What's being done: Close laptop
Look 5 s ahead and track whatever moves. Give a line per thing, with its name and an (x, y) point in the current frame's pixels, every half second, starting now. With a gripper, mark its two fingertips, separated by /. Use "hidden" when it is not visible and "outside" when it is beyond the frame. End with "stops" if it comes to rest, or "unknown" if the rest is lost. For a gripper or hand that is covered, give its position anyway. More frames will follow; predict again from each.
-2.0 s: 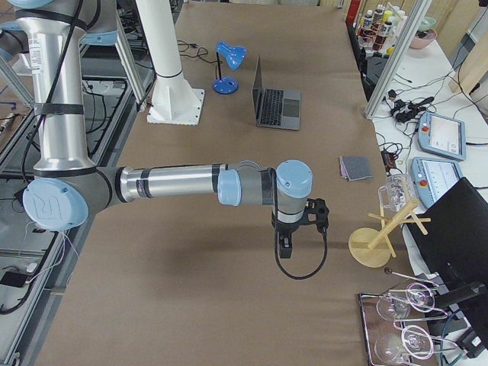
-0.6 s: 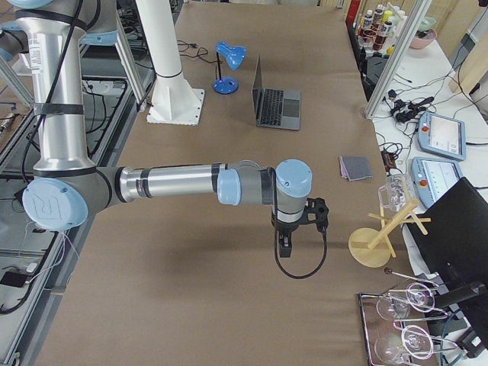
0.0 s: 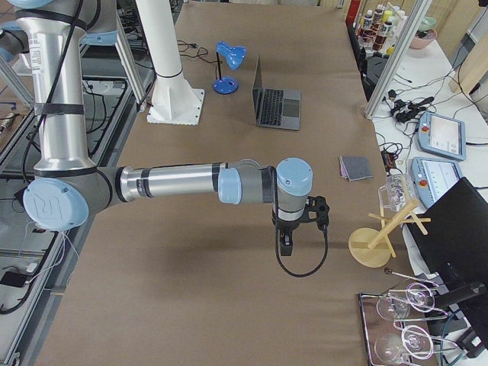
robot's left gripper: outside outside outside (292, 5)/(292, 11) (282, 28)/(284, 32) (272, 43)/(272, 44) (261, 53)/(261, 53) (251, 60)/(251, 60) (248, 63)/(248, 63) (246, 66)/(246, 66) (246, 68)/(246, 68)
robot's right gripper: (282, 224)/(284, 251) (282, 223)/(284, 250) (290, 212)/(293, 238) (301, 168)/(305, 190) (281, 125)/(280, 143) (249, 114)/(249, 118) (231, 112)/(231, 112) (223, 105)/(223, 105) (226, 95)/(226, 95) (240, 88)/(240, 88) (249, 88)/(249, 88)

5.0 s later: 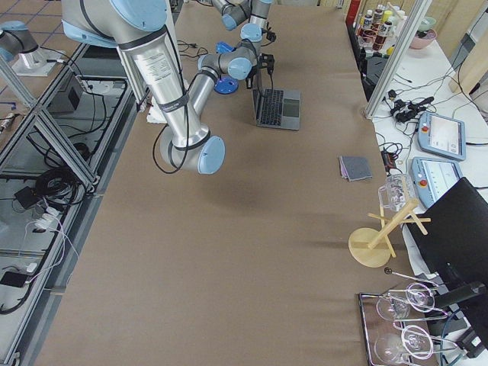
robot's left gripper: (246, 68)/(246, 68) (253, 70)/(253, 70) (262, 70)/(262, 70) (271, 73)/(271, 73) (279, 79)/(279, 79) (285, 85)/(285, 85) (289, 90)/(289, 90) (289, 93)/(289, 93) (290, 96)/(290, 96) (288, 98)/(288, 98) (291, 95)/(291, 95)
robot's right gripper: (249, 88)/(249, 88) (255, 86)/(255, 86) (262, 88)/(262, 88) (272, 89)/(272, 89) (282, 96)/(282, 96) (287, 100)/(287, 100) (289, 103)/(289, 103) (292, 110)/(292, 110) (293, 110)/(293, 110) (295, 106)/(295, 106) (302, 102)/(302, 102)

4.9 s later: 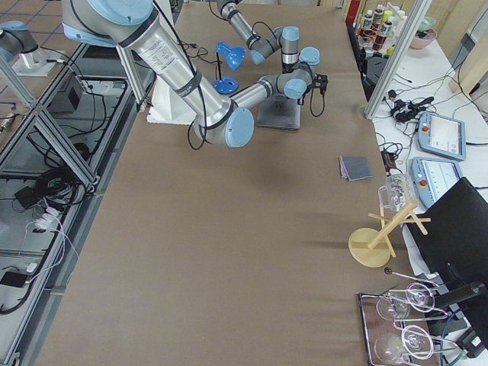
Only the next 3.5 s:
robot's left gripper: (289, 97)/(289, 97) (294, 85)/(295, 86) (301, 56)/(306, 59) (298, 26)/(300, 31) (281, 9)/(279, 15) outside/(269, 5) outside outside
robot's right gripper: (299, 104)/(299, 104) (310, 101)/(310, 101) (318, 121)/(318, 133) (313, 158)/(318, 177) (277, 193)/(280, 216) (265, 221)/(266, 247) (262, 230)/(262, 258) (262, 231)/(263, 259)

